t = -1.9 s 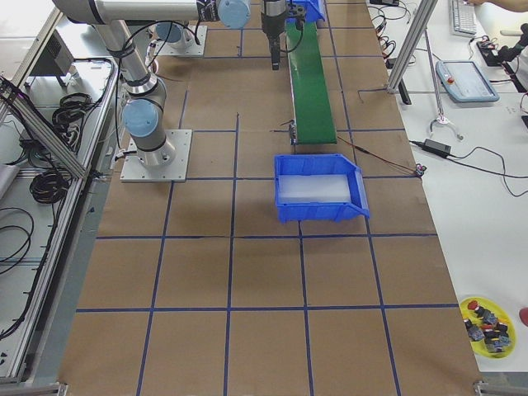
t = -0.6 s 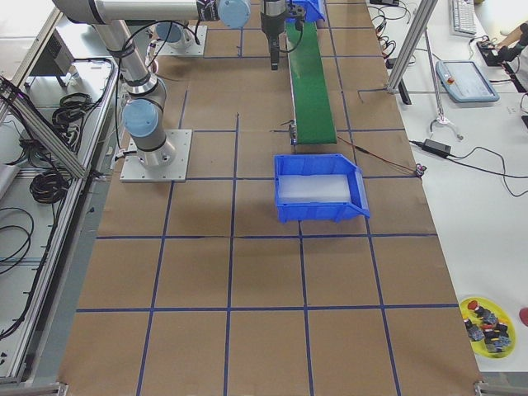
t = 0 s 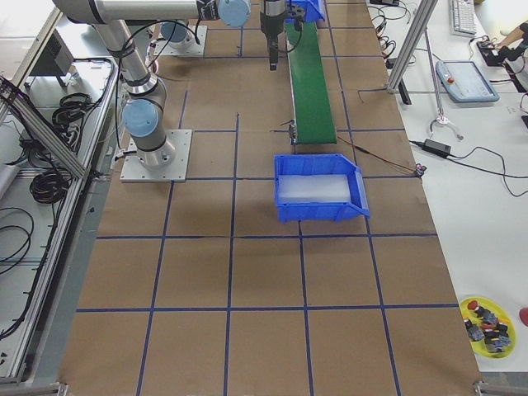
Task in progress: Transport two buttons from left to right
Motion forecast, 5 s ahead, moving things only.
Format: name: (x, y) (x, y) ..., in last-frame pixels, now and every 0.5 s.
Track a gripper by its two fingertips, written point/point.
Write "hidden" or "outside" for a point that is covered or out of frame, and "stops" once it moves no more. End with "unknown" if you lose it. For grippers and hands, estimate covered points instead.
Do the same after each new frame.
robot's left gripper: outside outside outside outside outside outside/(280, 6) (280, 3)/(280, 11) (280, 5)/(280, 13) (280, 8)/(280, 12) outside outside

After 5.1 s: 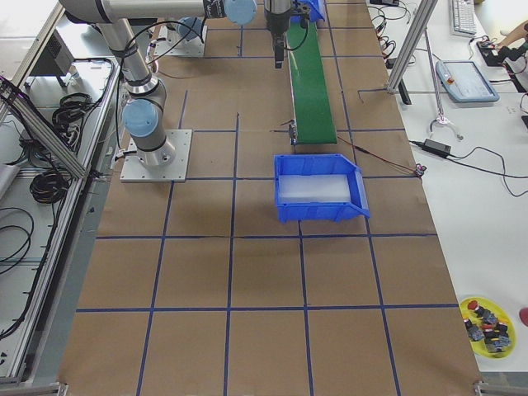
yellow-capped push button: hidden hidden hidden (301, 31) (302, 33) (303, 35) (303, 38) (304, 41) (304, 44) (305, 47) (305, 50)
robot's left gripper: outside outside/(301, 1) (304, 21)/(305, 24) (303, 30)/(304, 34) (306, 25)/(308, 32) (310, 8)/(314, 18) outside/(310, 0) outside outside outside outside/(295, 2)

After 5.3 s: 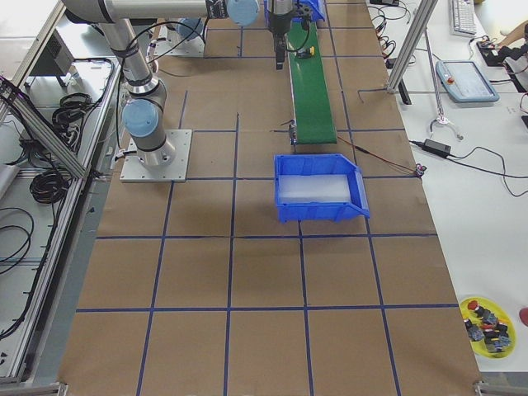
yellow-capped push button: (305, 52) (306, 55) (306, 58) (307, 61) (307, 64) (308, 67) (308, 71) (309, 74) (309, 78) (309, 81) (310, 84)
robot's left gripper: (294, 0)/(294, 8) (294, 6)/(294, 14) (295, 8)/(295, 12) (298, 1)/(298, 5) outside outside outside (303, 4)/(303, 8) (303, 19)/(303, 23) stops

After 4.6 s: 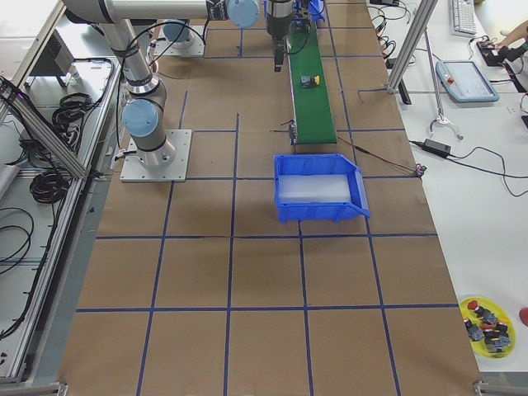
yellow-capped push button: (309, 81) (310, 84) (311, 87) (311, 90) (312, 94) (312, 98) (313, 102) (313, 105) (314, 108) (318, 115) (324, 123)
robot's left gripper: (303, 23)/(302, 27) (304, 21)/(303, 27) (308, 7)/(308, 16) outside outside outside stops
robot's right gripper: (276, 55)/(277, 71) (277, 55)/(278, 71) (277, 56)/(278, 71) (291, 66)/(292, 81) (312, 79)/(315, 95) (319, 88)/(322, 104) (317, 90)/(319, 106) (315, 92)/(317, 108) (313, 99)/(315, 115) (313, 109)/(314, 117) (320, 108)/(320, 115)

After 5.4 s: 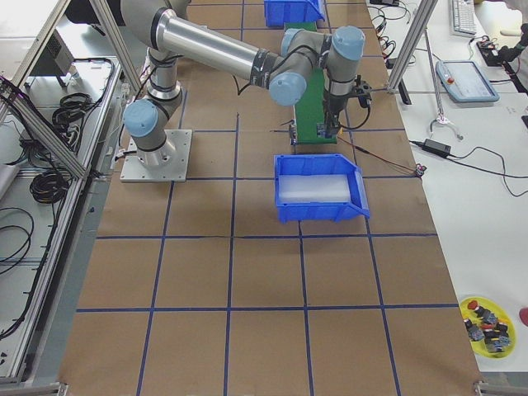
yellow-capped push button: (328, 130) (317, 152) (306, 175) (300, 188) stops
red-capped push button: hidden hidden hidden (308, 59) hidden hidden hidden (310, 71) (312, 74) (312, 78) (313, 81)
robot's right gripper: (327, 127)/(329, 136) (318, 168)/(321, 178) (305, 183)/(308, 193) (295, 185)/(297, 195) (295, 181)/(298, 198) (309, 169)/(313, 191) (318, 134)/(321, 155) (313, 87)/(313, 104) (305, 70)/(305, 86) stops

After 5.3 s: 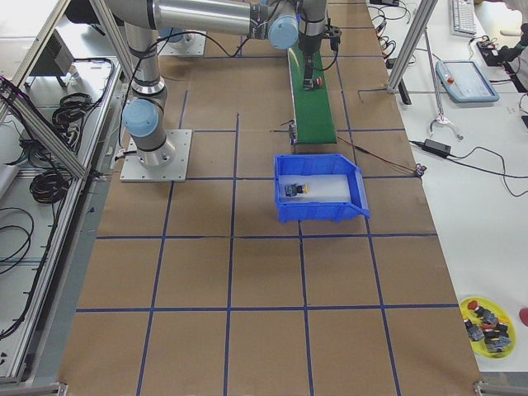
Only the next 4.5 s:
red-capped push button: (313, 82) (313, 86) (314, 90) (314, 95) (315, 98) (315, 101) (320, 104) (327, 110) (337, 136) (336, 167)
robot's right gripper: (306, 68)/(306, 84) (305, 70)/(306, 86) (311, 82)/(311, 97) (318, 86)/(318, 102) (318, 87)/(318, 102) (313, 92)/(313, 107) (309, 103)/(309, 110) (320, 107)/(321, 114) (328, 137)/(330, 145) (328, 172)/(331, 181)

